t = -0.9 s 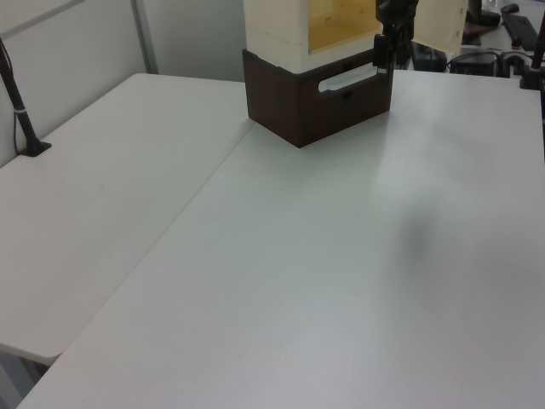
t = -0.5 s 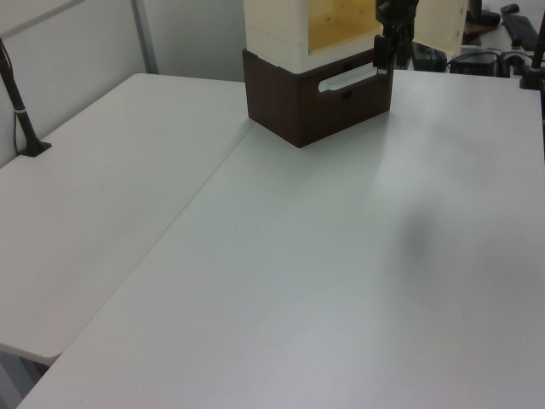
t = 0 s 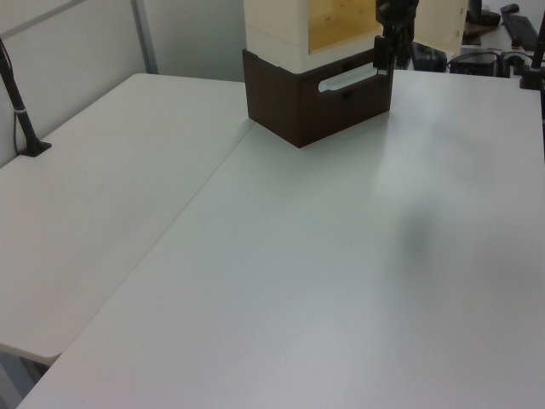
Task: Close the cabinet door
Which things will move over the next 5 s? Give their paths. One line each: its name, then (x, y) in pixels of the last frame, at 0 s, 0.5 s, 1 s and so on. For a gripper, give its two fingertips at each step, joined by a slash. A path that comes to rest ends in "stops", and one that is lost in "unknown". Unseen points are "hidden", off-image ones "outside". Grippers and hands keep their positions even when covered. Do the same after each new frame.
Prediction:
cream cabinet door: (423, 19) (423, 19) (423, 19) (423, 19) (423, 19) (423, 19) (416, 21) (382, 24) (356, 23) (348, 22) (346, 21)
gripper: (402, 67)/(386, 85) (401, 68)/(387, 85) (394, 69)/(391, 73) (400, 17)/(400, 17) outside outside outside outside outside outside outside

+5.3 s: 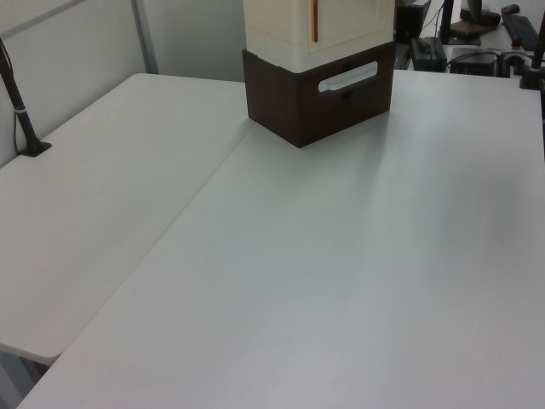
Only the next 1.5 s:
gripper: outside outside (345, 57)/(345, 57) (378, 88)/(378, 88)

